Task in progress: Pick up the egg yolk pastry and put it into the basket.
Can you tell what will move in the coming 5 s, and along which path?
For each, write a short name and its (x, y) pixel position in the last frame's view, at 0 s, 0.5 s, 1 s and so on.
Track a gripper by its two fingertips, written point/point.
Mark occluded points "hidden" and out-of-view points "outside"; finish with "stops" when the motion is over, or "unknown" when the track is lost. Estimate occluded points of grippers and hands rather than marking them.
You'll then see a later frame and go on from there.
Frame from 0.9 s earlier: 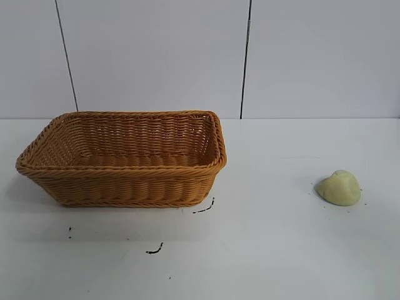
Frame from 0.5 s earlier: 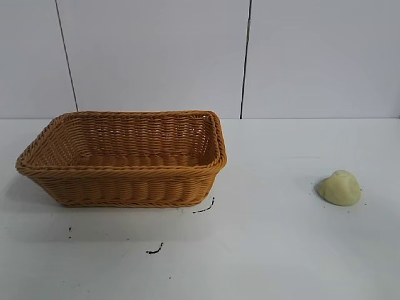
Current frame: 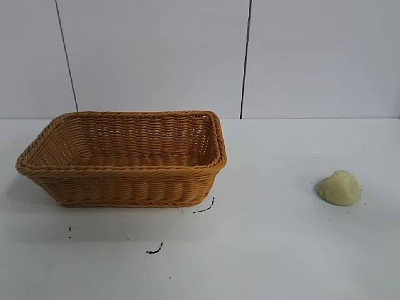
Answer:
pale yellow egg yolk pastry: (339, 188) (339, 188) (339, 188) (339, 188) (339, 188) (340, 187) (340, 186) (345, 149) (344, 80) (288, 55) (188, 73)
black robot gripper: outside outside outside (319, 129)/(377, 127) (315, 161)/(371, 157) (321, 172)/(365, 167) (326, 184)/(359, 177) (333, 157)/(360, 147) (332, 87)/(361, 77) (276, 61)/(305, 50) (177, 79)/(204, 67)

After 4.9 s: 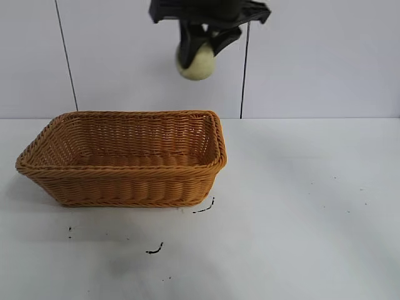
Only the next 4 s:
pale yellow egg yolk pastry: (196, 62) (150, 132) (129, 161) stops
black robot gripper: (184, 67)/(211, 56) (141, 137)/(166, 127) (114, 160)/(151, 149) (141, 104)/(189, 98) (232, 63)/(280, 64) (310, 73)/(361, 75) (349, 78)/(397, 80) outside outside

